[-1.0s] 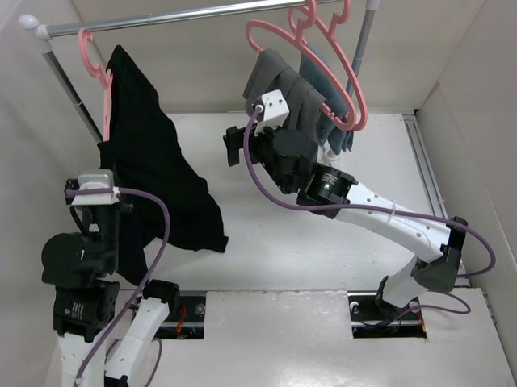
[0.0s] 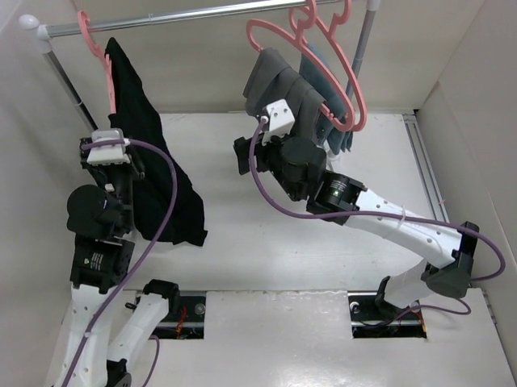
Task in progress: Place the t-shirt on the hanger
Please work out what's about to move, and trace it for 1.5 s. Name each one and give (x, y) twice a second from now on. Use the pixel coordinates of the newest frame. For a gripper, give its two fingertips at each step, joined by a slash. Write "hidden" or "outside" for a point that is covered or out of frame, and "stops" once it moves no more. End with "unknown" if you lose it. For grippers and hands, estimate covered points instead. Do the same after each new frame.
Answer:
robot's left gripper: (113, 136)/(129, 135) (113, 195)/(157, 203) (145, 213)/(177, 230) (152, 216)/(182, 232)
robot's right gripper: (235, 144)/(267, 129) (247, 167)/(277, 150) (282, 227)/(306, 214) (310, 225)/(338, 225)

